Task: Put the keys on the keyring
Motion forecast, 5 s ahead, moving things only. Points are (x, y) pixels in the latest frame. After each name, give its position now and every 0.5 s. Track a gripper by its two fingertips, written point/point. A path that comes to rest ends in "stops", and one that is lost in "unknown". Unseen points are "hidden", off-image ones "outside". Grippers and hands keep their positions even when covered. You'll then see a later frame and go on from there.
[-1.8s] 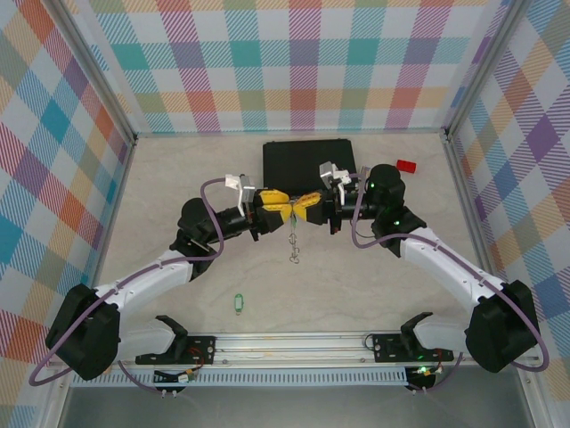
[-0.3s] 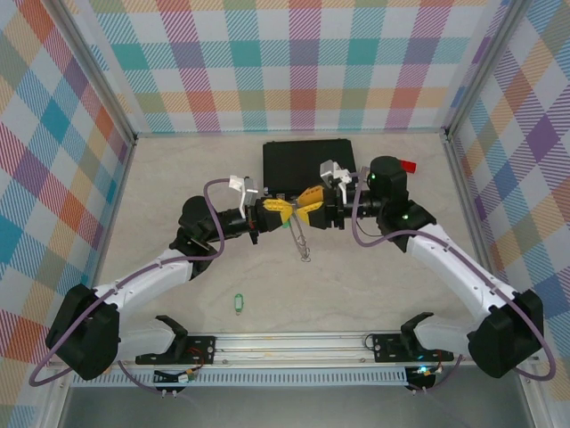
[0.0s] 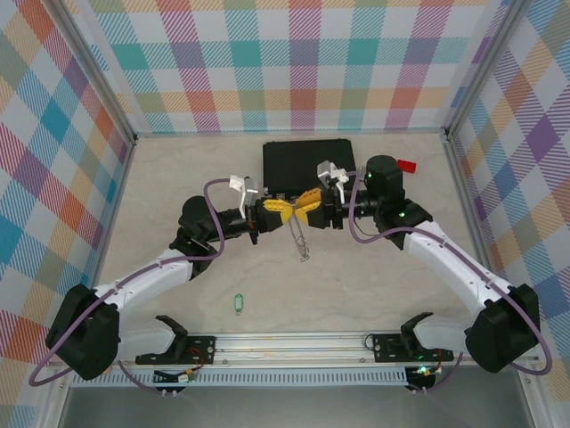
key with green tag: (289, 215) (294, 214) (297, 215) (298, 216) (298, 216) stops
robot's left gripper: (292, 208)/(292, 208) (293, 208)/(293, 208) (293, 209)/(293, 209) (293, 208)/(293, 208) (293, 207)/(293, 207) (293, 207)/(293, 207) (294, 208)/(294, 209) (273, 188)/(283, 202) (231, 215)/(254, 220) (208, 251)/(227, 247) (218, 278)/(231, 276)

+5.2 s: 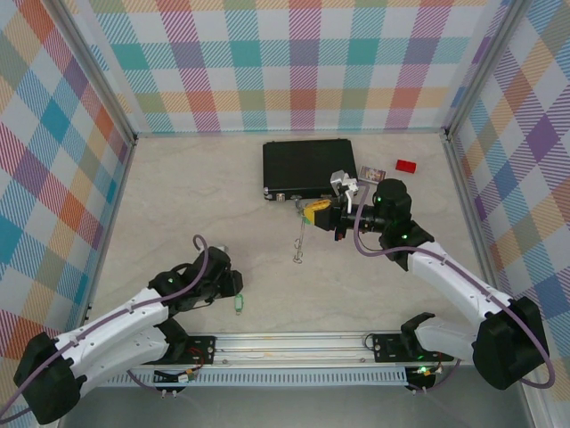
key with green tag: (239, 303) (239, 303) (239, 303) (239, 303) (240, 299) (242, 294) (245, 282) (247, 276) stops
robot's left gripper: (229, 282)/(238, 281) (239, 295)/(244, 294) (240, 292)/(244, 292) (243, 282)/(245, 282) (240, 295)/(240, 295) (242, 291)/(242, 291) (247, 273)/(247, 273) (241, 266)/(248, 267) (231, 280)/(243, 279) (238, 281)/(249, 280) (244, 279)/(253, 279)

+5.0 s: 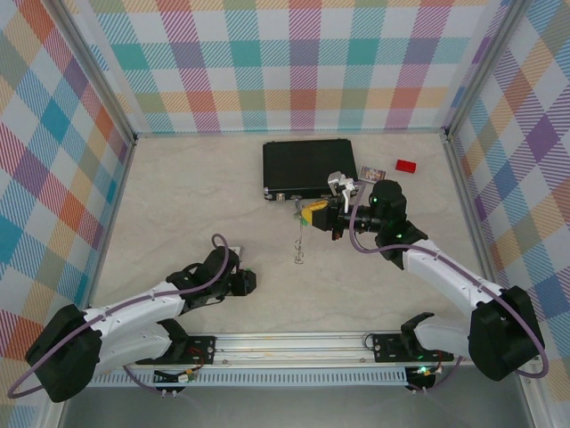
robot's left gripper: (244, 279)/(253, 279) (244, 282)/(253, 282) (242, 282)/(251, 281) (243, 284)/(250, 283) (249, 280)/(254, 279) (248, 283)/(255, 282) (248, 275)/(257, 274) (250, 270)/(261, 271) (254, 277)/(263, 279) (255, 278)/(263, 280) (245, 278)/(257, 278)

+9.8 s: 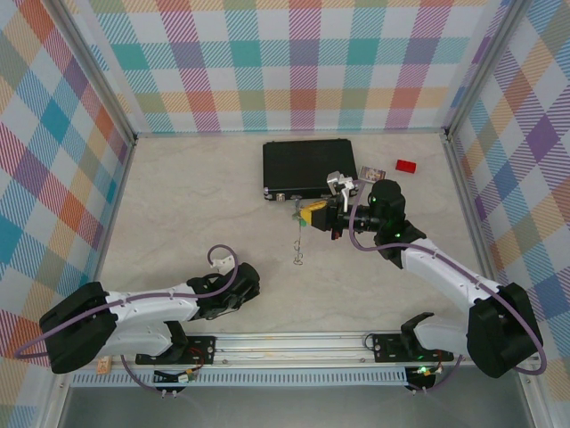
large metal keyring: (299, 237) (299, 237) (299, 237) (299, 239) (298, 246) (299, 244) (295, 241) (287, 252) (287, 256) stops
key with green tag: (301, 220) (301, 220) (301, 220) (300, 221) (298, 226) (299, 226) hidden (301, 252) (294, 243) (289, 245) (289, 237)
key with green tag: hidden hidden hidden hidden (267, 241) (271, 241) (276, 241) hidden hidden hidden (284, 237)
robot's left gripper: (250, 285)/(253, 284) (250, 284)/(250, 284) (248, 266)/(248, 266) (251, 244)/(251, 244) (264, 236)/(264, 236) (268, 237)/(268, 237) (273, 237)/(273, 237) (275, 238)/(275, 238) (275, 235)/(275, 235) (279, 236)/(279, 236) (281, 237)/(281, 237)
robot's right gripper: (302, 212)/(302, 212) (302, 213)/(302, 213) (302, 213)/(302, 213) (303, 213)/(303, 213) (297, 227)/(297, 227) (299, 225)/(299, 225) (303, 219)/(304, 219) (298, 230)/(298, 229) (293, 236)/(293, 236) stops

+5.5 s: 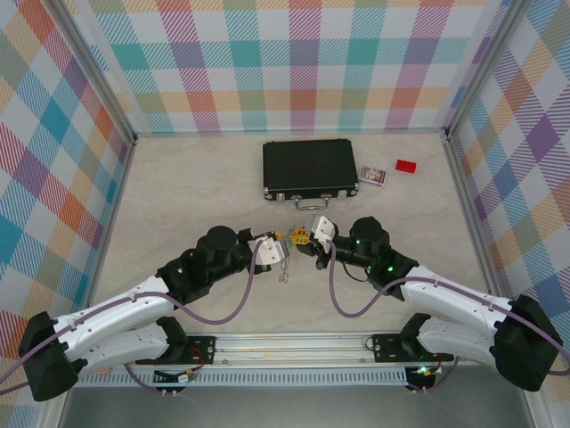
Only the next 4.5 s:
key with green tag: (291, 235) (293, 237) (292, 252) (289, 252) (290, 236) (293, 233) (294, 245) (294, 244) (293, 240) (292, 235)

